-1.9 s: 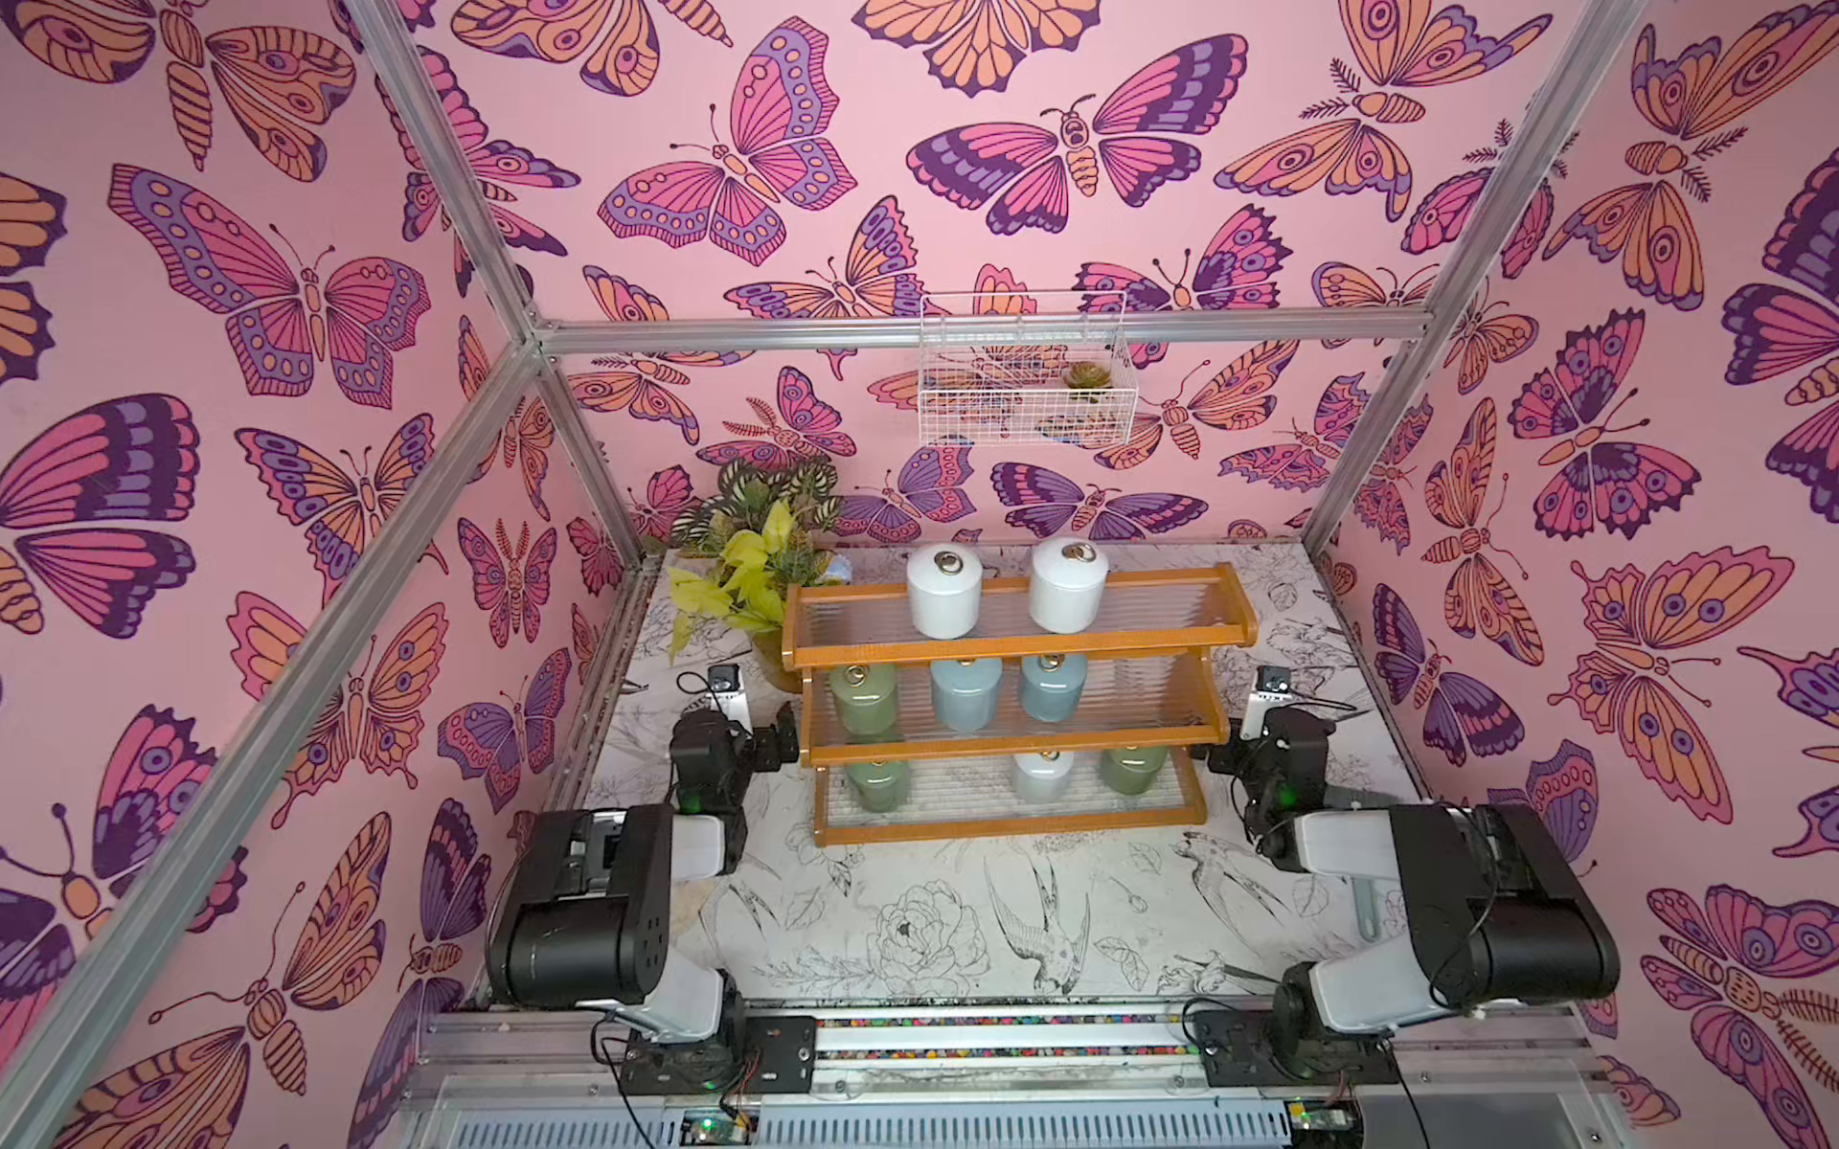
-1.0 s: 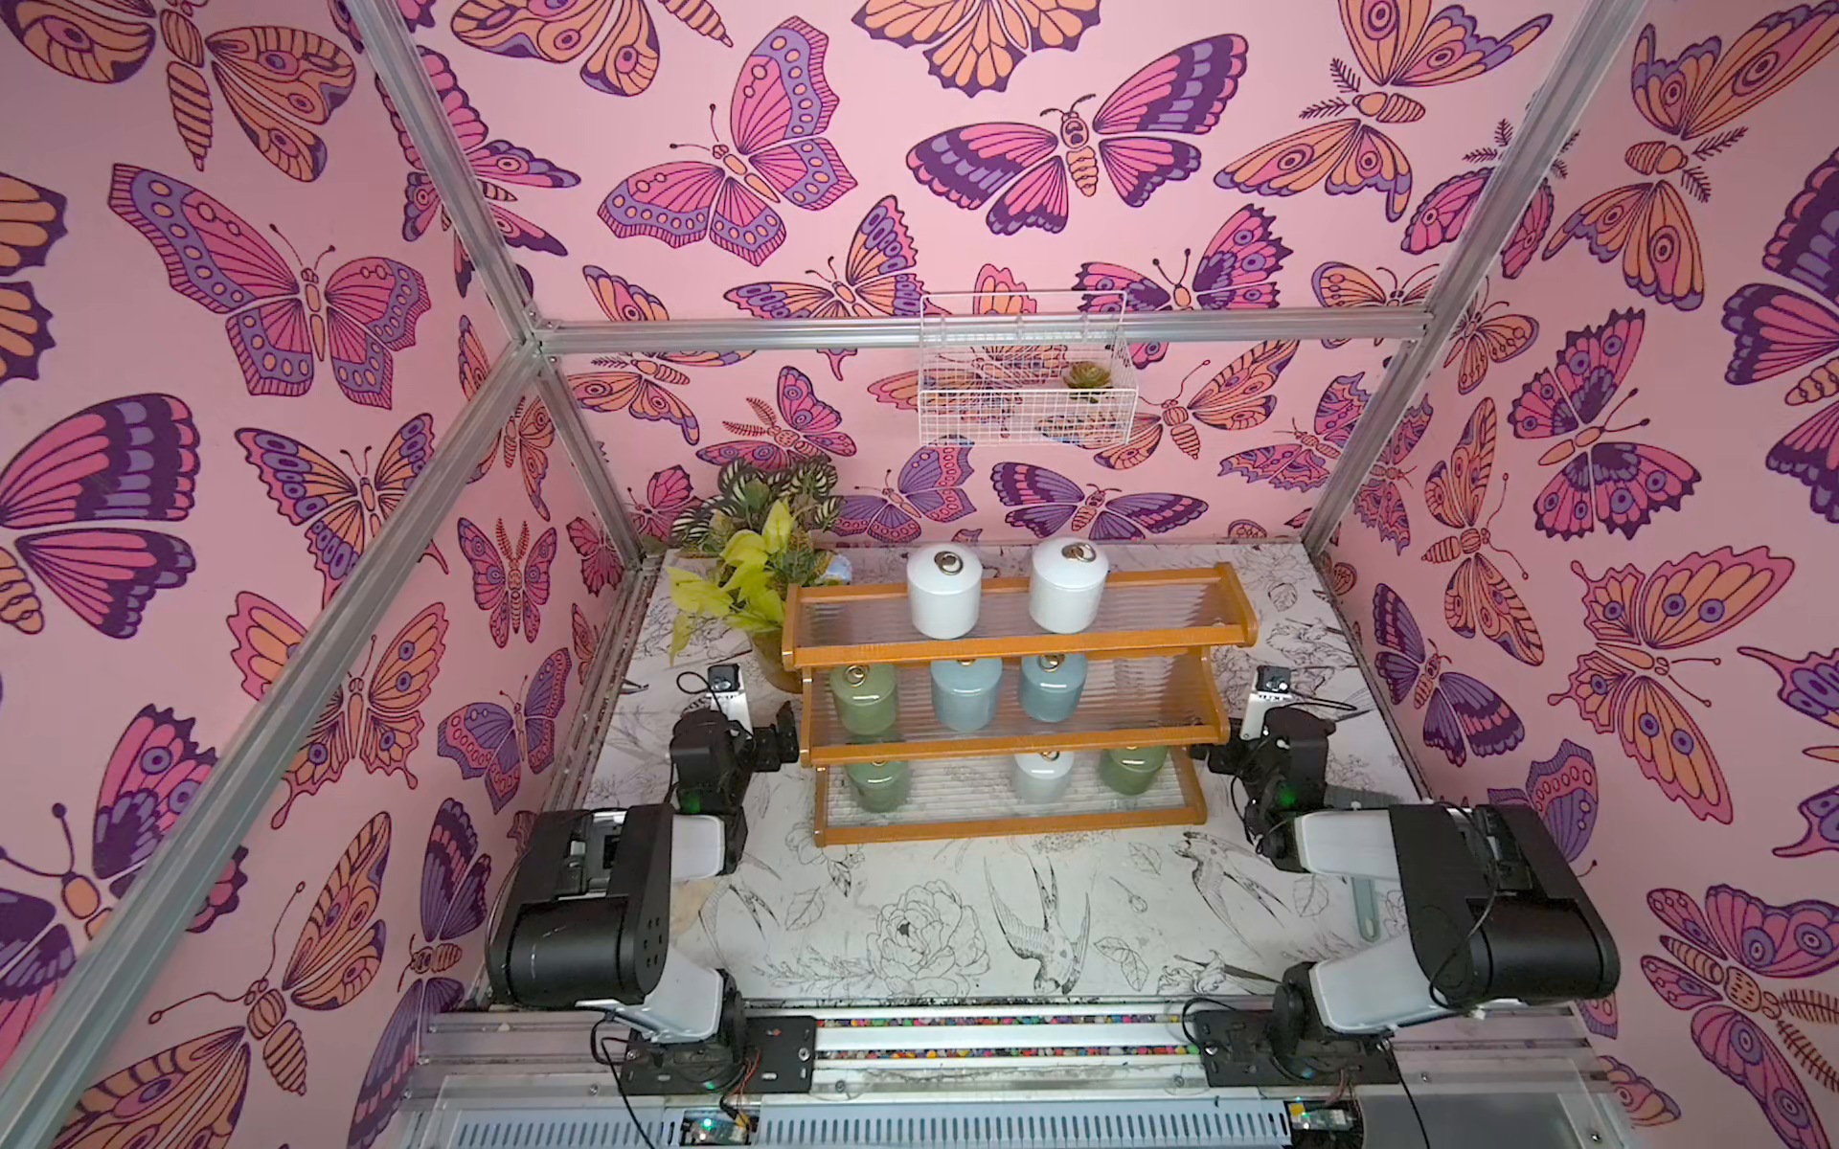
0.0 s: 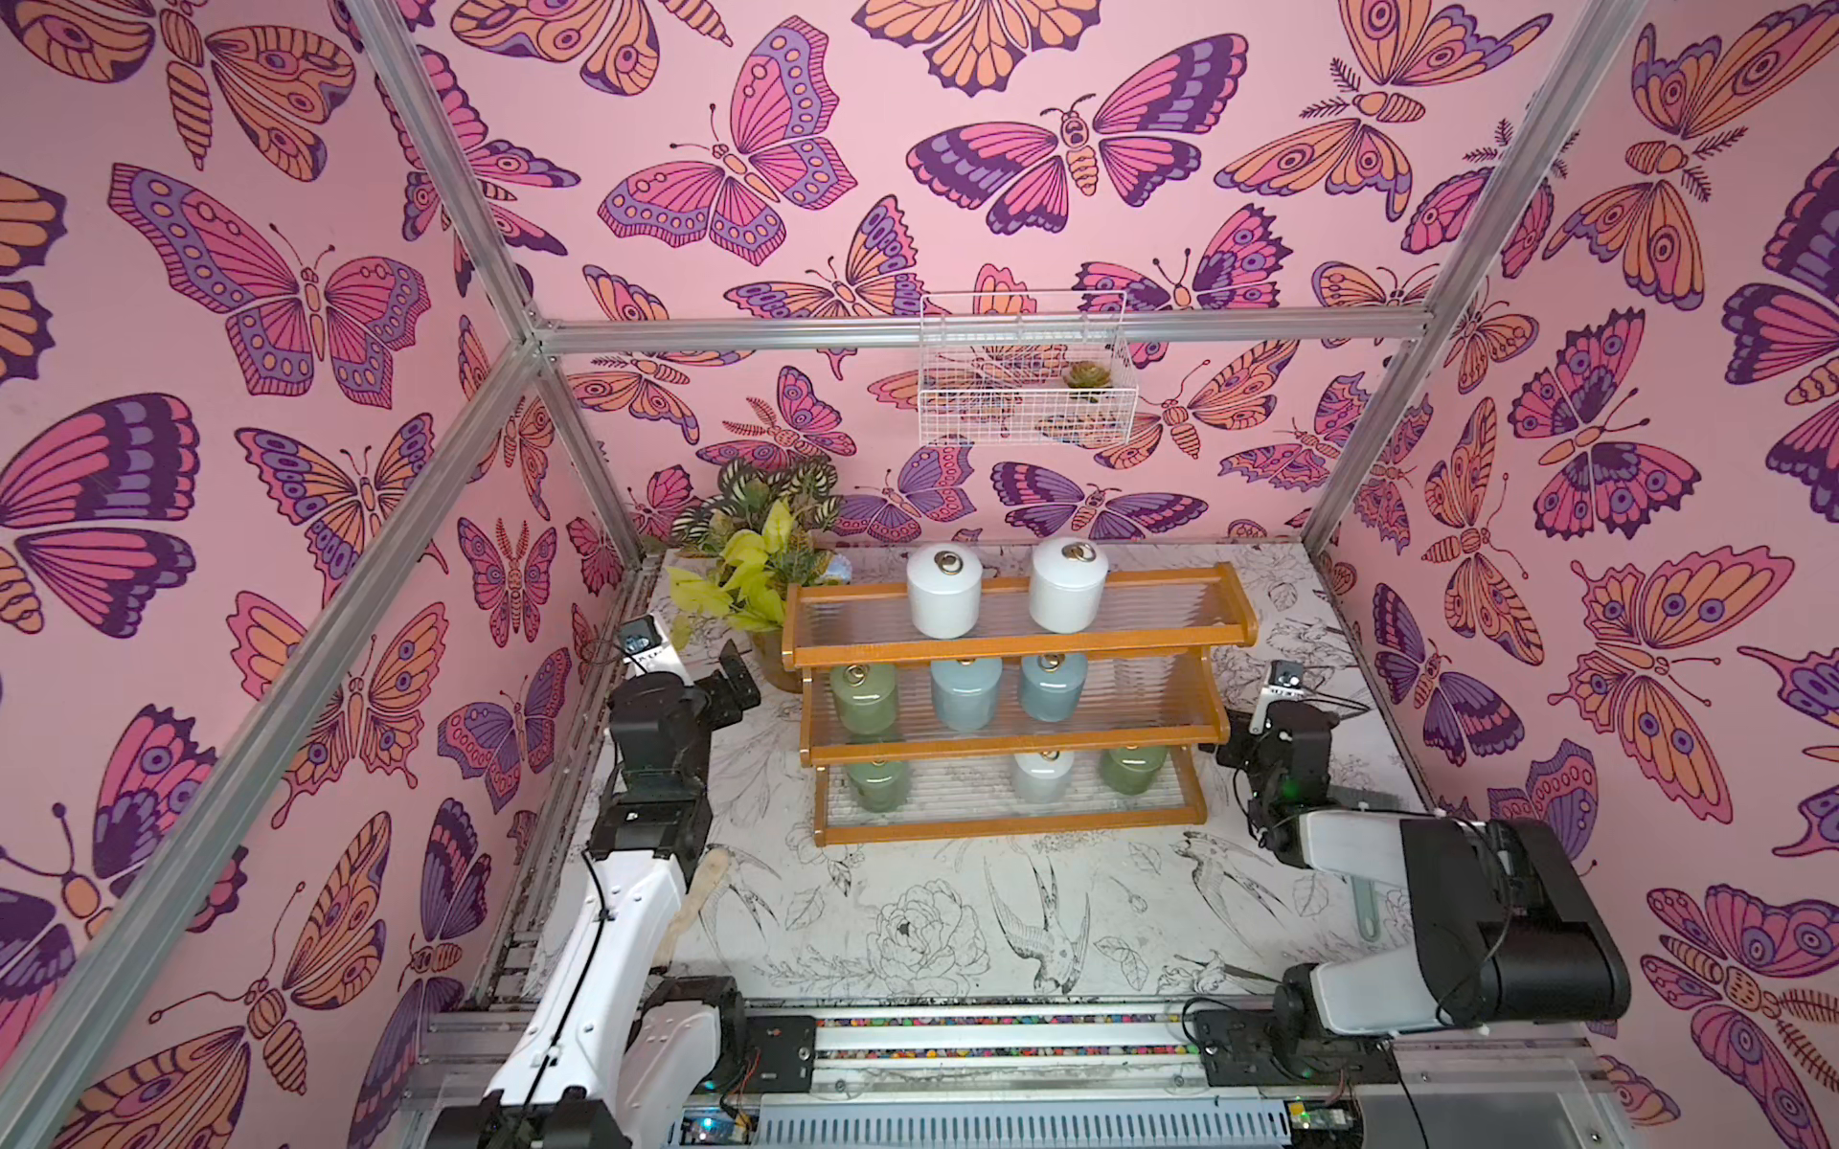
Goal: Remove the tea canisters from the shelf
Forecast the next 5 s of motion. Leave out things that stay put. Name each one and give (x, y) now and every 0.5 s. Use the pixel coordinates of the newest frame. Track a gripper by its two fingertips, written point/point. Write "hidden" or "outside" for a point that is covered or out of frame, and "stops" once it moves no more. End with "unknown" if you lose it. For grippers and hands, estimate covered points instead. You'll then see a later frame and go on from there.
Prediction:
white tea canister: (1066, 586) (1066, 586) (1066, 586) (1066, 586) (1066, 586) (1066, 586) (1066, 586) (1068, 584) (1069, 583) (1013, 665) (943, 768)
robot's left gripper: (652, 670)/(730, 644) (658, 659)/(737, 634) (674, 628)/(753, 610) (702, 620)/(779, 614) (721, 624)/(794, 623) stops
robot's right gripper: (1215, 706)/(1287, 719) (1333, 643)/(1418, 685) (1321, 559)/(1420, 584) (1144, 573)/(1222, 541) (1062, 591)/(1130, 546) (1038, 573)/(1104, 530) (1028, 575)/(1093, 534) (1031, 572)/(1083, 540) (1026, 577)/(1074, 541) (1032, 596)/(1073, 546) (905, 802)/(922, 735)

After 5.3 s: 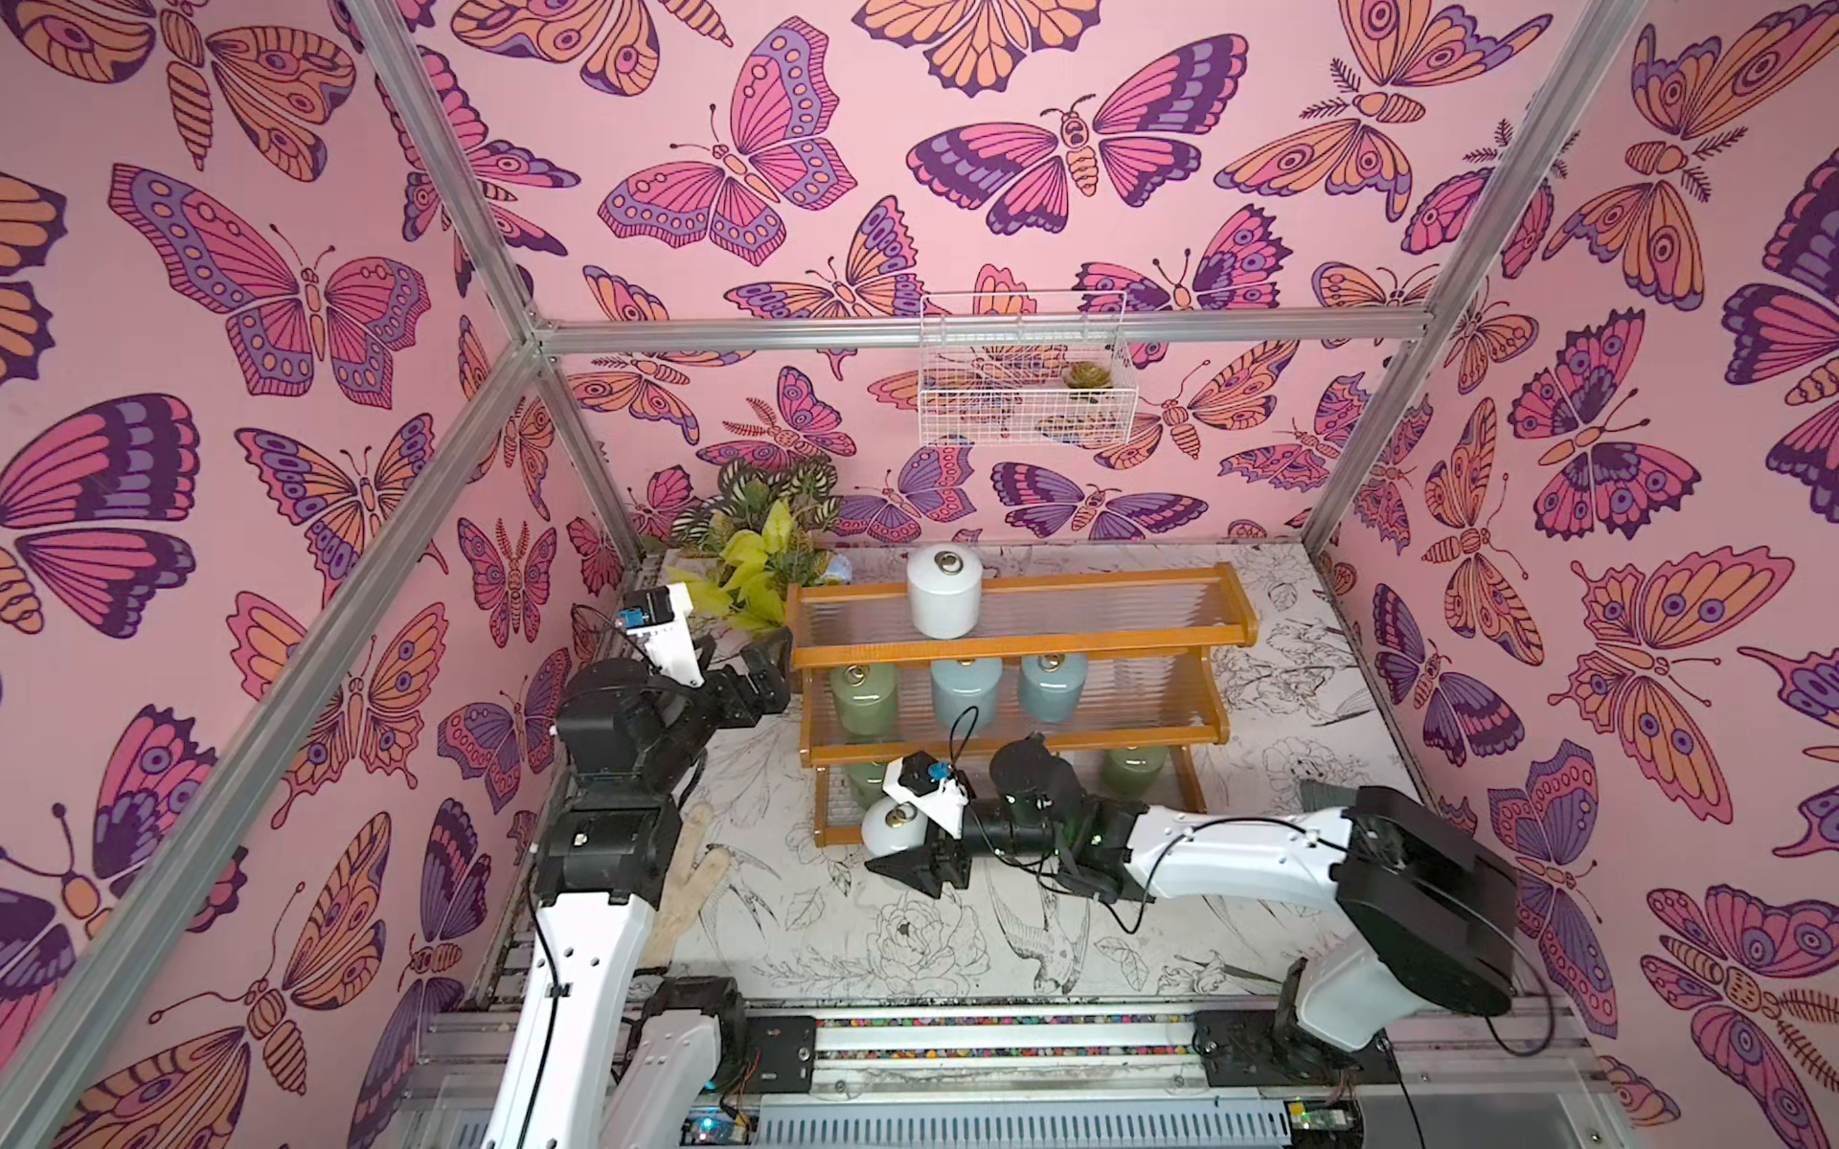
white tea canister: (897, 836) (871, 861) stops
white tea canister: (942, 589) (942, 589) (942, 589) (942, 589) (942, 589) (942, 589) (943, 589) (946, 591) (949, 600) (967, 721) (966, 823)
robot's left gripper: (714, 639)/(788, 632) (725, 651)/(796, 644) (730, 663)/(801, 656) (727, 664)/(800, 660) (728, 661)/(801, 664) (765, 650)/(831, 674) (774, 655)/(837, 685) (776, 656)/(838, 687) (773, 657)/(836, 684) (772, 655)/(835, 678) (773, 649)/(836, 669)
robot's right gripper: (867, 865)/(882, 801) (846, 888)/(860, 829) (845, 900)/(857, 838) (842, 906)/(852, 823) (847, 729)/(893, 624) (920, 554)/(985, 488) (900, 592)/(952, 532) (897, 596)/(937, 550) (908, 603)/(946, 553) (946, 717)/(967, 649) (933, 873)/(947, 812)

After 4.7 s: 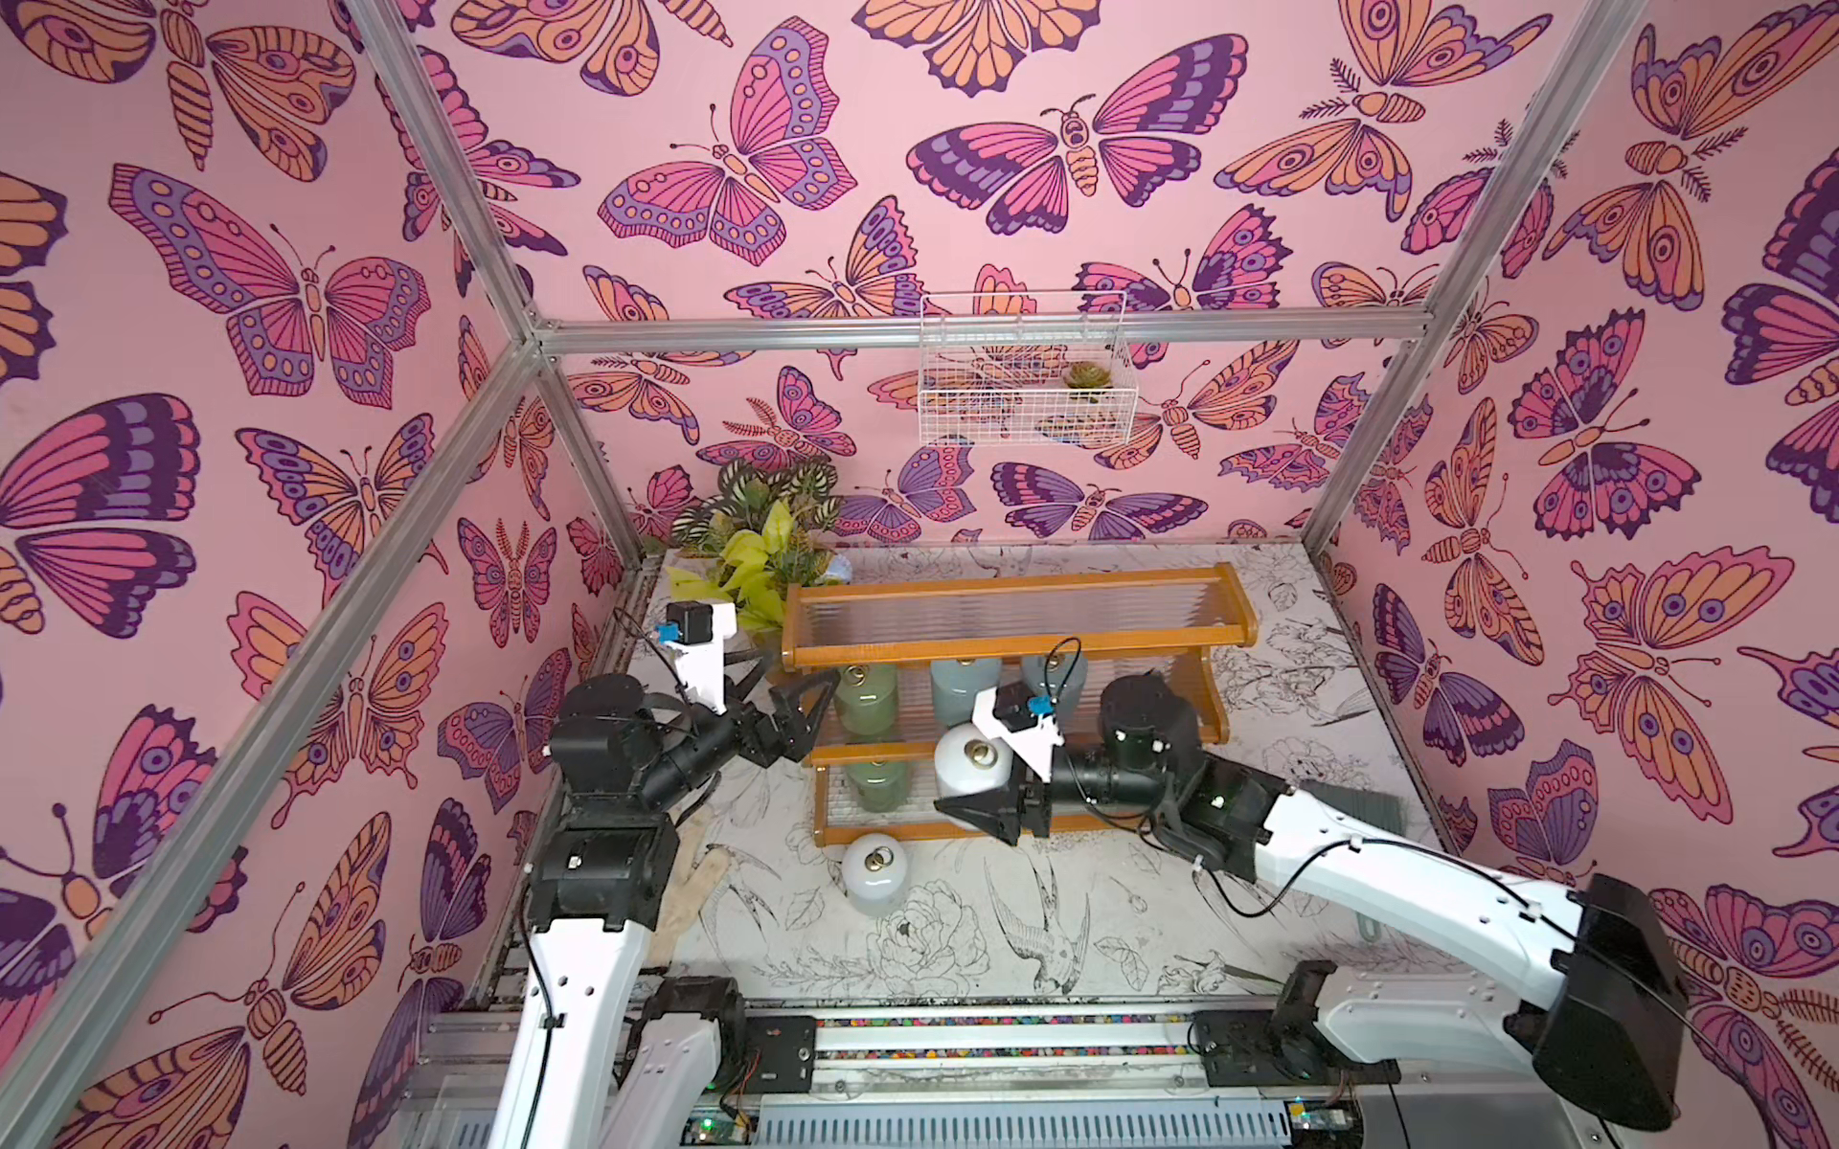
white tea canister: (974, 770) (960, 859) (951, 867) stops
robot's right gripper: (937, 803)/(950, 736) (933, 889)/(949, 829) (926, 898)/(942, 841) (910, 892)/(926, 836) (913, 899)/(931, 834) (913, 887)/(932, 811) (956, 784)/(1005, 711) (1040, 704)/(1114, 664) (1040, 691)/(1110, 659) (1017, 687)/(1083, 655) (1010, 670)/(1071, 640)

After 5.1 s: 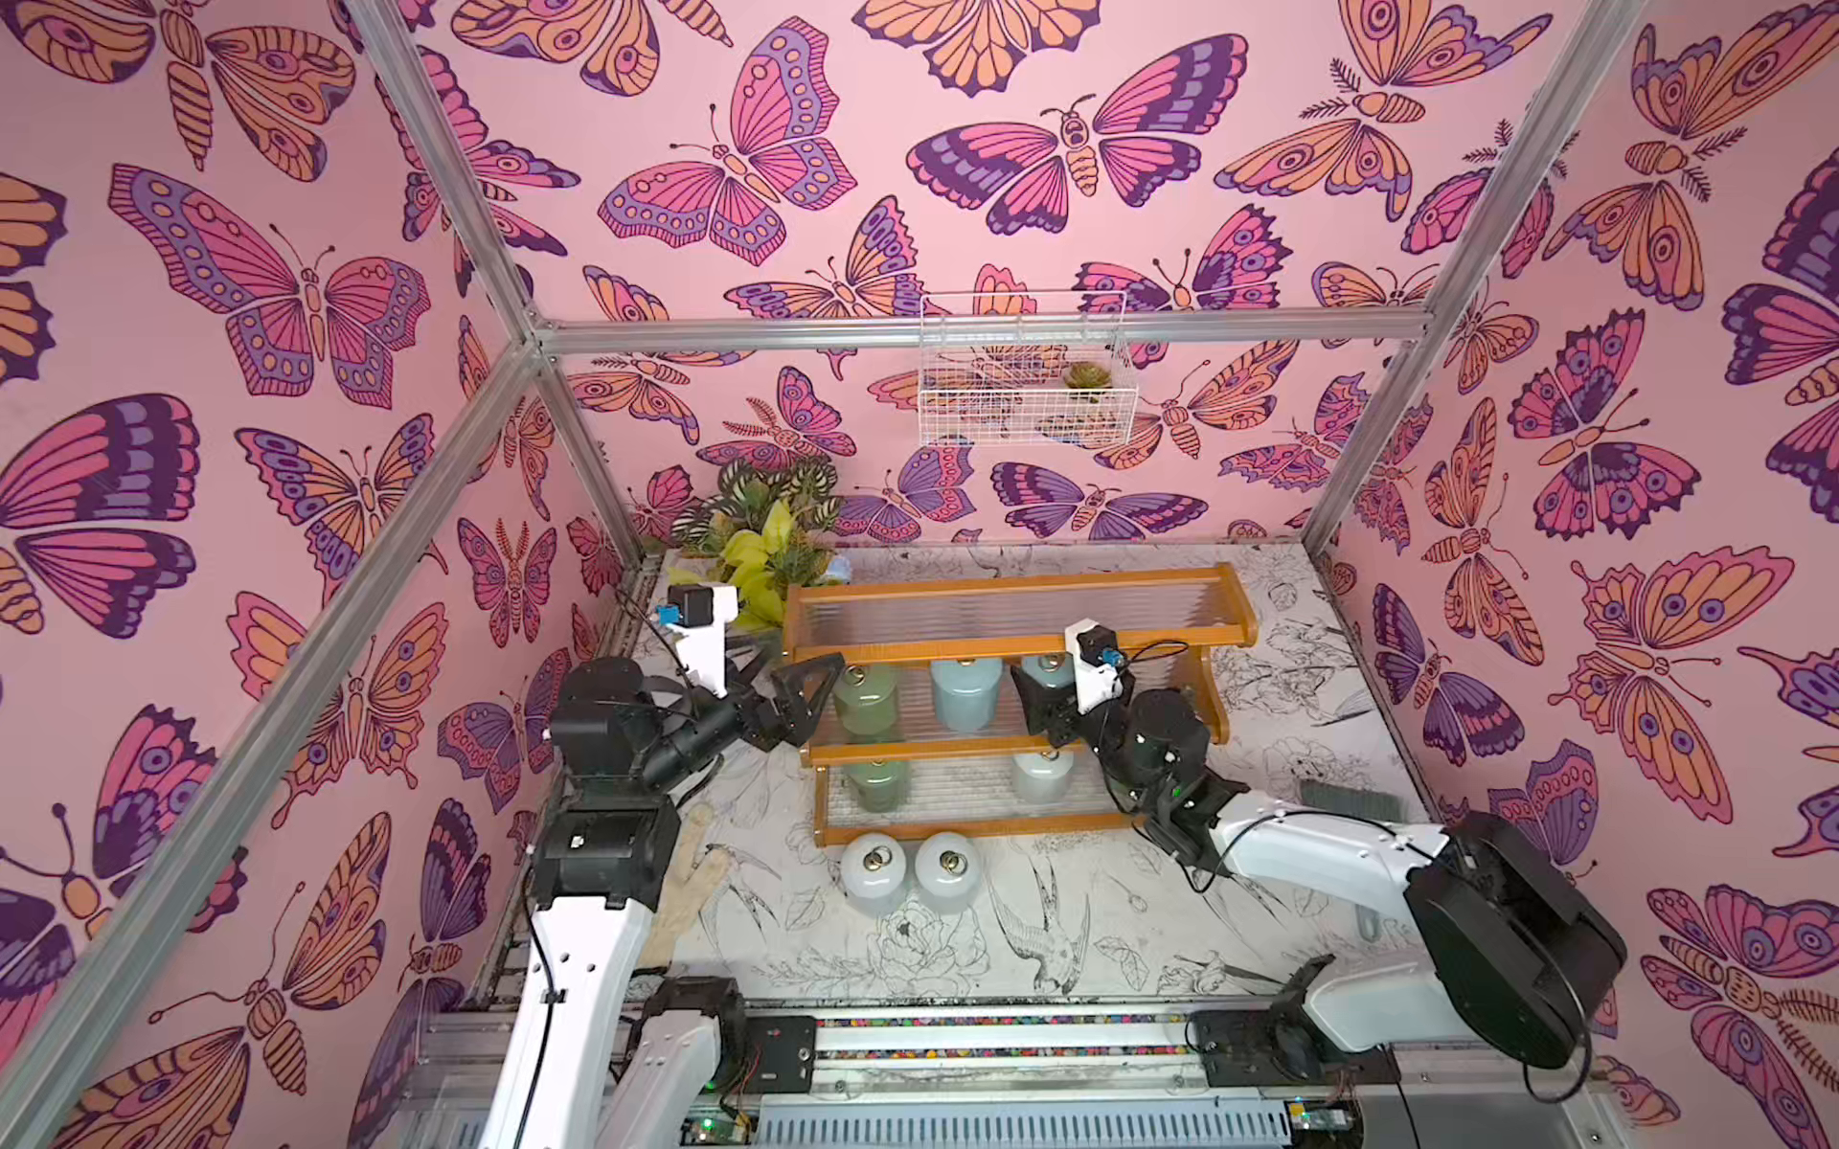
blue tea canister: (1049, 684) (1046, 689) (1050, 735) (1040, 798) (1028, 820) (1016, 843) stops
robot's right gripper: (1012, 668)/(1067, 641) (1010, 679)/(1059, 648) (1017, 727)/(1055, 676) (1009, 839)/(1033, 791) (993, 866)/(1013, 817) (983, 867)/(1002, 818) (986, 874)/(1006, 823) (977, 865)/(1000, 812) (993, 865)/(1017, 814) (1001, 867)/(1027, 817) (971, 872)/(998, 818)

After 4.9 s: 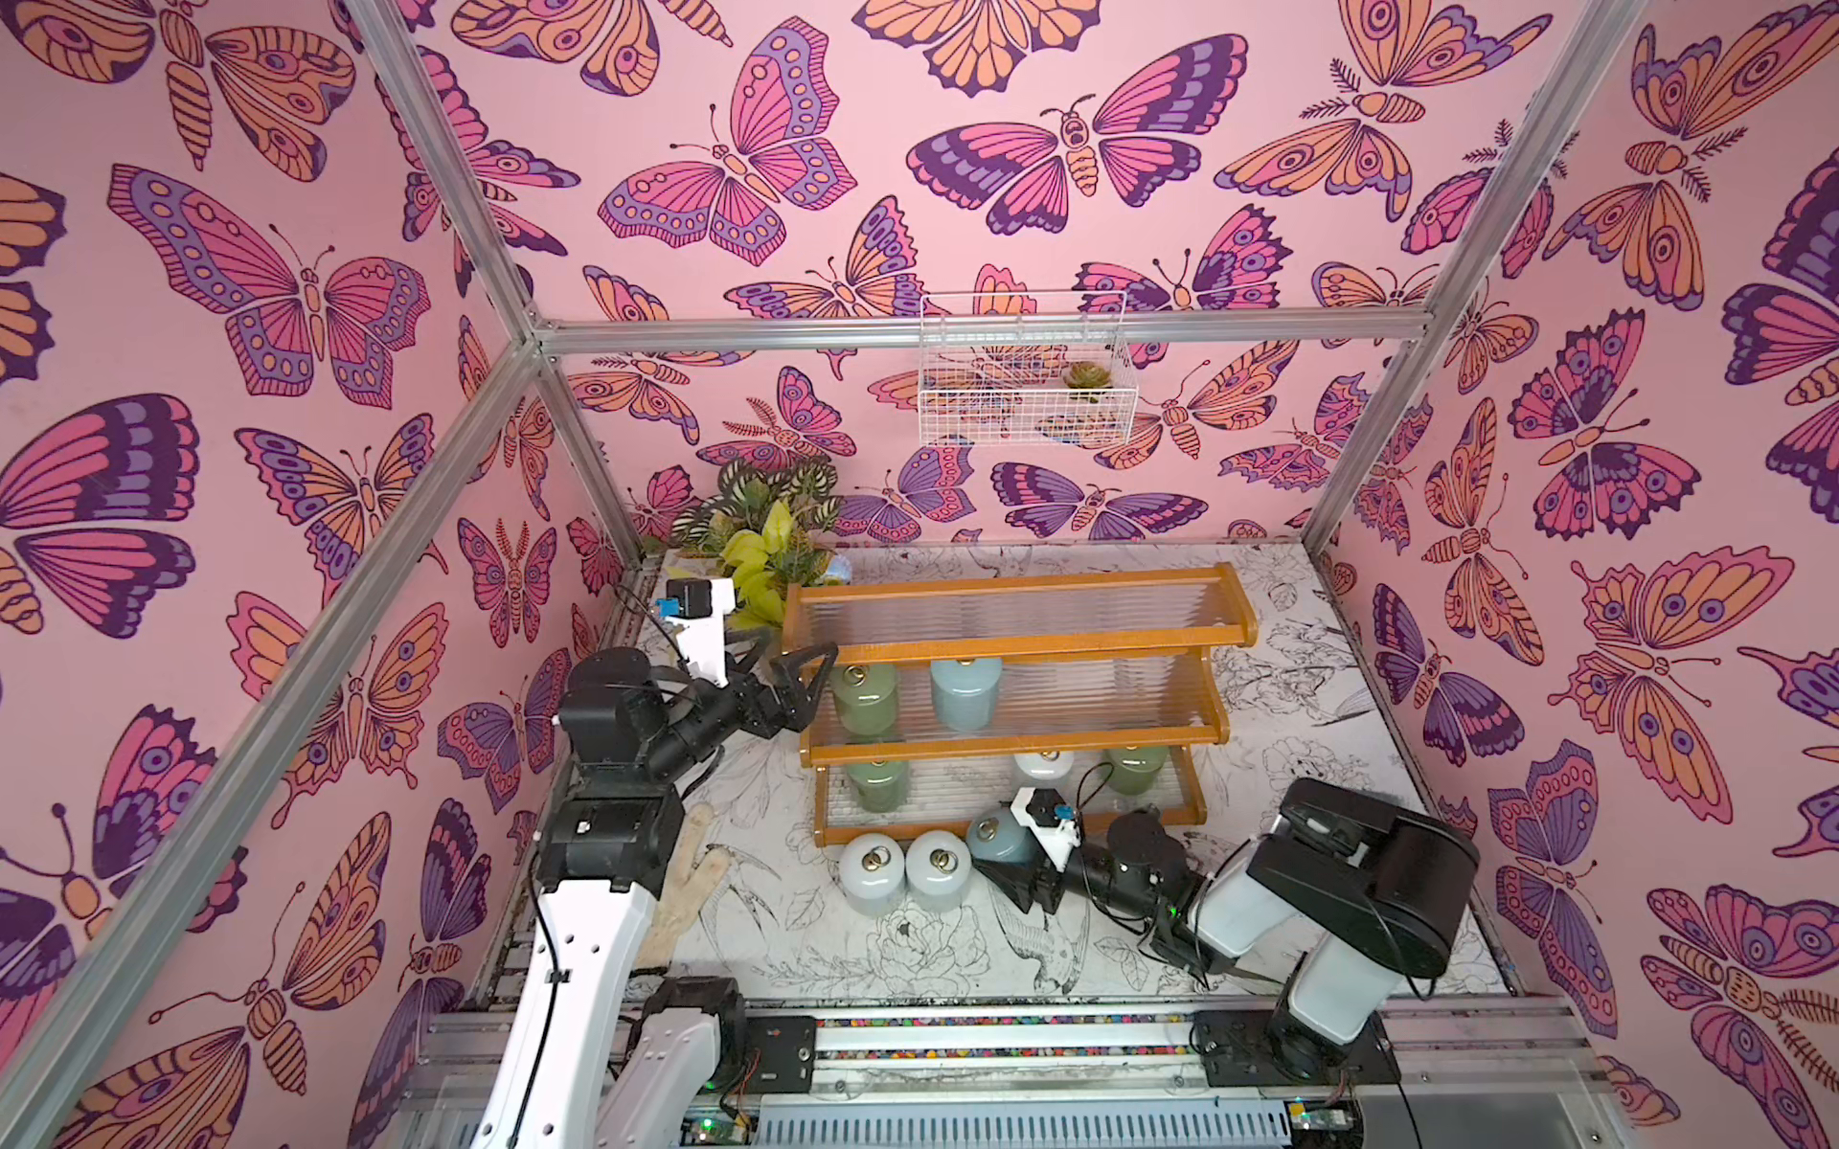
blue tea canister: (965, 689) (965, 689) (965, 689) (965, 689) (965, 689) (959, 689) (957, 689) (994, 714) (1049, 751) (1095, 791) (1103, 842)
robot's right gripper: (974, 865)/(1000, 813) (988, 876)/(1020, 824) (989, 872)/(1030, 808) (966, 769)/(1022, 703) (947, 733)/(1003, 678) (930, 711)/(984, 658) (927, 690)/(967, 652) (927, 709)/(967, 659) (1004, 755)/(1046, 702) (1070, 809)/(1121, 774) (1072, 849)/(1121, 819)

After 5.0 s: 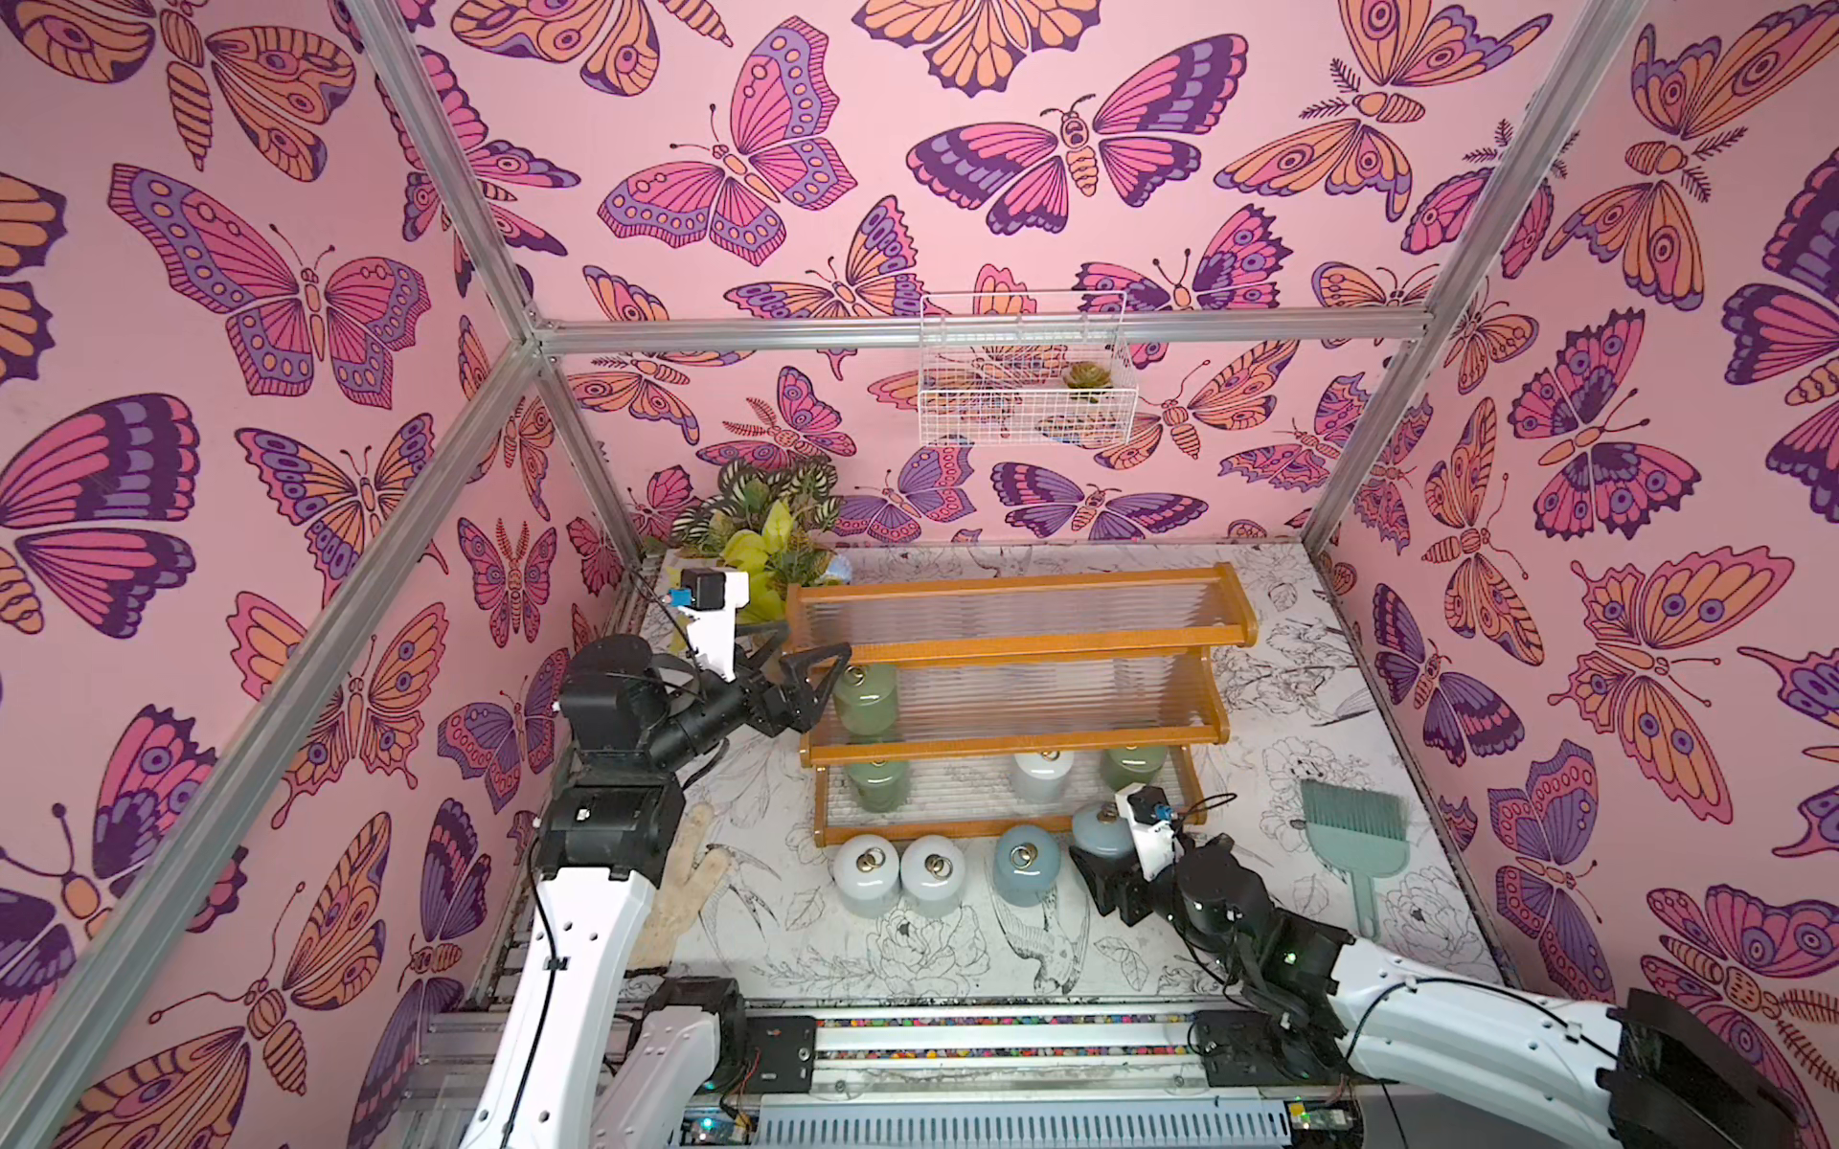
green tea canister: (865, 695) (865, 695) (865, 695) (865, 695) (865, 695) (865, 695) (865, 695) (867, 698) (865, 698) (874, 705) (925, 755)
robot's right gripper: (1072, 849)/(1121, 819) (1074, 847)/(1125, 819) (1083, 853)/(1134, 825) (1075, 863)/(1136, 828) (1067, 825)/(1129, 785) (986, 778)/(1041, 719) (886, 747)/(933, 683) (839, 719)/(886, 657) (827, 706)/(861, 656) (839, 715)/(871, 661) (899, 771)/(921, 706)

